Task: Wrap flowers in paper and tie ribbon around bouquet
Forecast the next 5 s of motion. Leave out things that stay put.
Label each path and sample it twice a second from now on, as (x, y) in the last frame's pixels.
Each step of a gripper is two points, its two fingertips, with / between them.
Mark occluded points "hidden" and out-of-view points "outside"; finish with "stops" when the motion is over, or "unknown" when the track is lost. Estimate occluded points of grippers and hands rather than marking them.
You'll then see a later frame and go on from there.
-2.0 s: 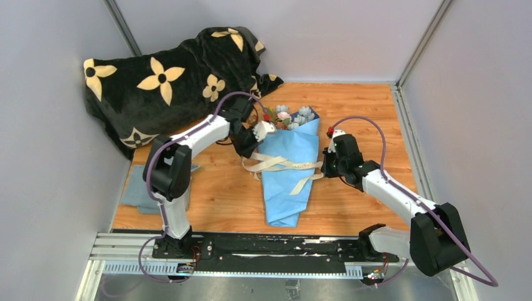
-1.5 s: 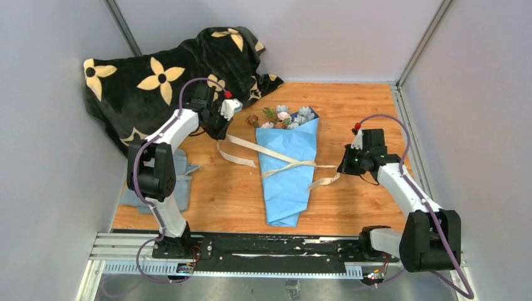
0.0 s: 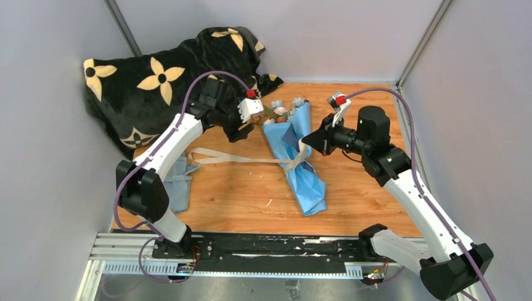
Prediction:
flower bouquet in blue paper: (293, 155) (287, 157) (286, 159) (286, 160) (286, 159) (285, 156) (283, 155) stops
cream ribbon: (254, 159) (252, 156) (255, 156) (257, 155) (257, 155) (257, 153) (258, 151) (259, 152) (261, 155) (263, 157) (267, 157)
robot's left gripper: (242, 121)/(247, 137) (272, 135)/(272, 156) (280, 145)/(280, 154) (284, 142)/(284, 142) (276, 135)/(276, 135) (277, 110)/(277, 110) (264, 87)/(264, 87) (271, 109)/(271, 109) (272, 110)/(272, 110) (246, 114)/(253, 133) (227, 133)/(236, 149)
robot's right gripper: (303, 138)/(303, 138) (285, 129)/(285, 129) (284, 128)/(284, 128) (283, 130)/(283, 130) (287, 182)/(290, 180) (285, 191)/(285, 191) (281, 187)/(281, 187) (275, 172)/(278, 159) (269, 128)/(282, 111) (285, 115)/(285, 115) (289, 121)/(289, 121)

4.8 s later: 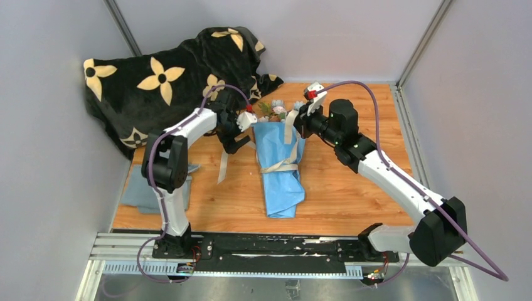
flower bouquet in blue paper: (280, 155) (280, 155) (278, 143) (263, 137) (258, 137) (258, 137) (258, 137) (275, 139) (289, 142) stops
cream ribbon: (266, 158) (269, 156) (276, 149) (263, 154) (265, 158) (265, 158) (263, 156) (276, 157) (287, 159) (290, 160) (293, 163)
robot's left gripper: (227, 135)/(235, 152) (231, 141)/(231, 141) (186, 137)/(186, 137) (155, 147)/(155, 147) (189, 145)/(189, 145) (196, 145)/(196, 145) (190, 134)/(190, 134) (188, 147)/(188, 147) (183, 164)/(183, 164) (182, 162)/(182, 162) (223, 144)/(223, 144)
robot's right gripper: (288, 119)/(288, 119) (293, 120)/(293, 120) (360, 132)/(360, 132) (405, 167)/(405, 167) (327, 143)/(334, 142) (270, 173)/(278, 160) (273, 158)/(273, 158) (331, 150)/(331, 150) (344, 157)/(344, 157) (347, 159)/(347, 159) (313, 158)/(326, 154)

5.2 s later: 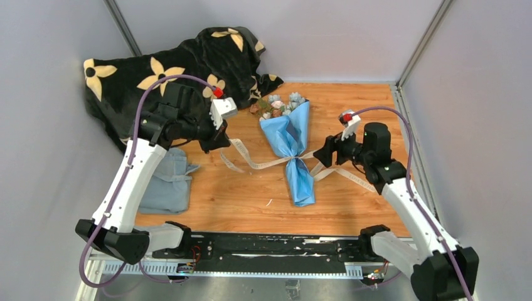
flower bouquet in blue paper: (289, 143) (289, 143) (289, 143) (282, 151) (283, 154) (286, 158) stops
cream ribbon: (293, 165) (273, 155) (273, 155) (281, 172) (278, 175) (277, 179) (275, 182) (278, 180) (284, 179) (289, 178) (296, 176)
robot's left gripper: (231, 144)/(231, 144) (232, 134)/(232, 134) (227, 136)/(227, 136) (229, 173)/(230, 191) (272, 159)/(274, 174) (276, 158)/(276, 177) (279, 162)/(280, 182) (285, 165)/(288, 180) (290, 170)/(291, 174) (288, 170)/(288, 170) (286, 172)/(286, 172)
robot's right gripper: (313, 153)/(327, 146) (268, 168)/(272, 147) (271, 153)/(271, 153) (278, 154)/(278, 154) (276, 167)/(276, 167) (278, 171)/(278, 171) (279, 171)/(279, 171) (278, 172)/(278, 172) (278, 172)/(278, 172) (289, 172)/(294, 158) (331, 152)/(343, 154)

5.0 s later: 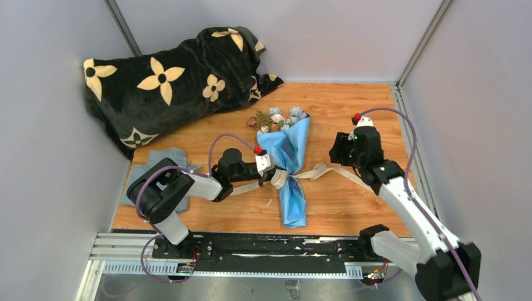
cream ribbon: (296, 176) (299, 177) (301, 177) (300, 175) (282, 166) (273, 167) (268, 170) (263, 172) (260, 174) (260, 174) (263, 178)
robot's left gripper: (286, 172)/(286, 172) (287, 173)/(287, 173) (287, 173)/(287, 173) (287, 173)/(287, 173) (287, 174)/(287, 174) (284, 176)/(284, 176) (283, 175)/(283, 175) (282, 173)/(282, 173) (282, 173)/(282, 173) (282, 173)/(282, 173) (261, 141)/(265, 160)
robot's right gripper: (331, 152)/(343, 153) (329, 167)/(341, 173) (339, 168)/(339, 168) (349, 157)/(349, 157) (279, 113)/(279, 113) (244, 118)/(244, 118) (247, 130)/(259, 117) (284, 191)/(288, 172) (274, 193)/(275, 174) (272, 178)/(272, 178) (282, 168)/(282, 168)

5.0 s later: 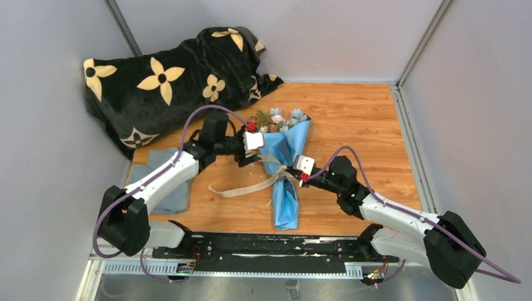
cream ribbon: (263, 178) (263, 177) (263, 177) (265, 181) (274, 185) (289, 191) (289, 195) stops
robot's left gripper: (259, 139)/(262, 159) (237, 148)/(231, 159) (231, 155)/(231, 155) (257, 193)/(257, 193) (314, 210)/(314, 210) (321, 203)/(313, 222) (273, 154)/(274, 170) (250, 157)/(258, 169) (260, 174)/(260, 182) (284, 178)/(283, 190) (286, 177)/(286, 184)
robot's right gripper: (282, 168)/(282, 168) (282, 168)/(282, 168) (283, 166)/(283, 166) (276, 153)/(276, 153) (280, 149)/(280, 149) (281, 151)/(281, 151) (277, 160)/(277, 160) (261, 177)/(264, 162) (278, 159)/(281, 153) (296, 175)/(300, 171) (291, 177)/(294, 172)

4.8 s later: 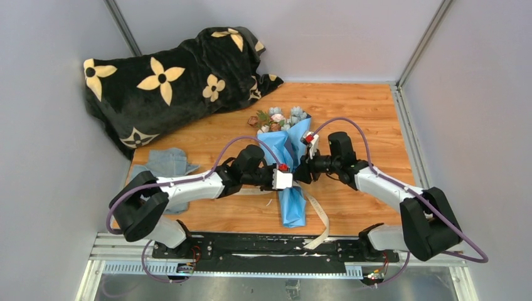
flower bouquet in blue paper: (286, 160) (286, 160) (288, 167) stops
robot's right gripper: (291, 176)/(295, 171) (292, 177)/(293, 176) (292, 177)/(292, 177) (292, 184)/(296, 177) (301, 178)/(301, 178) (292, 184)/(292, 183) (287, 187)/(288, 186) stops

